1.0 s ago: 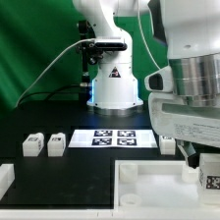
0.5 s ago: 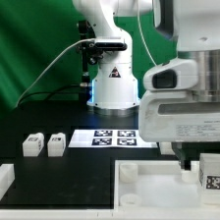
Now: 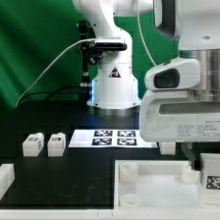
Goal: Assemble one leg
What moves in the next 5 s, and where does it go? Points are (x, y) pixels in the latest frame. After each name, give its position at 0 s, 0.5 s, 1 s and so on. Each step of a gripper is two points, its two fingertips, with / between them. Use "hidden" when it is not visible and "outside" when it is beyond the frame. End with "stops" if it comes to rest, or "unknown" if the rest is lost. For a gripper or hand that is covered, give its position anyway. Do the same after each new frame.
robot gripper: (199, 169)/(218, 169) (202, 168)/(218, 174) (204, 167)/(218, 179) (201, 166)/(218, 181) (193, 168)/(218, 177) (198, 173)/(218, 173) (204, 173)/(218, 177) (209, 173)/(216, 180) (201, 173)/(217, 179) (190, 173)/(218, 177) (186, 172)/(218, 176)

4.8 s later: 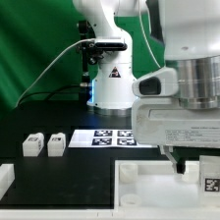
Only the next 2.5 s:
white table leg with tags: (210, 181) (210, 181) (209, 181) (209, 181) (205, 181) (205, 181)
robot gripper: (183, 173)/(218, 175) (191, 171)/(218, 176) (199, 171)/(215, 178) (206, 172)/(206, 182) (208, 167)/(200, 185) (210, 155)/(203, 174)

